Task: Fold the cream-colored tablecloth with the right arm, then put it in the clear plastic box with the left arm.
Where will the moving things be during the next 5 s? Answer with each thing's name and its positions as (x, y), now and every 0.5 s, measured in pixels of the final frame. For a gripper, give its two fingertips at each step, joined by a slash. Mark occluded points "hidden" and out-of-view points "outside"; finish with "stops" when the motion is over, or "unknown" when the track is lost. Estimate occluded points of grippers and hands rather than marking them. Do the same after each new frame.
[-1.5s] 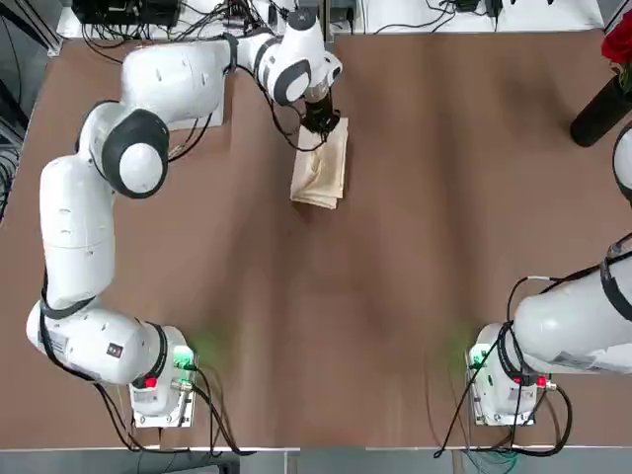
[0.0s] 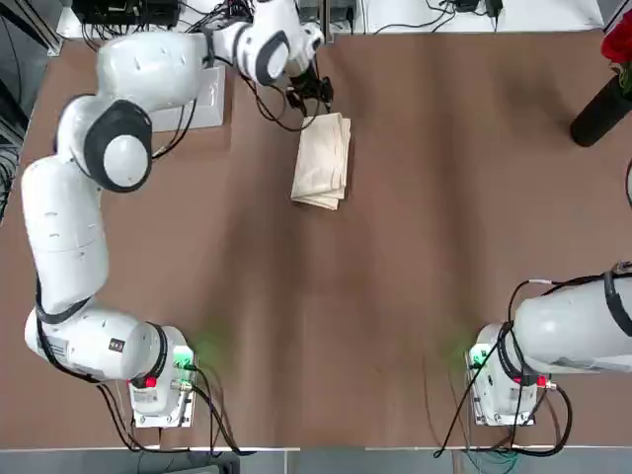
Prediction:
cream-colored tablecloth: (321, 161) (321, 161) (321, 161) (321, 161) (321, 161) (321, 161) (323, 162) (330, 165) (313, 148) (296, 130) (263, 111)
left gripper: (304, 116)/(329, 112) (292, 132)/(314, 126) (279, 148)/(299, 141) (289, 146)/(306, 139) (295, 148)/(310, 140) (299, 154)/(314, 147) (305, 158)/(319, 152) (312, 161)/(316, 159) (297, 139)/(301, 137) (282, 117)/(286, 115) (251, 93)/(255, 92)

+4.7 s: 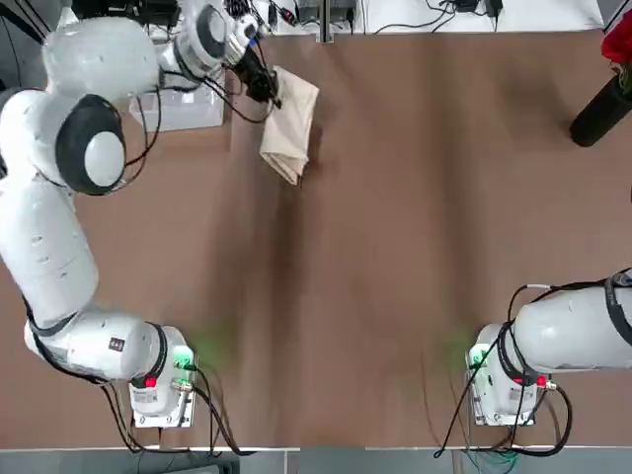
cream-colored tablecloth: (289, 123) (244, 104) (200, 94) (173, 88) (164, 92) (166, 89) (171, 78) (172, 76) (179, 80) stops
left gripper: (276, 108)/(280, 107) (232, 85)/(237, 84) (188, 72)/(193, 70) (162, 71)/(167, 69) (156, 76)/(161, 74) (161, 73)/(165, 71) (166, 63)/(171, 61) (167, 60)/(172, 60) (166, 57)/(171, 61) outside outside

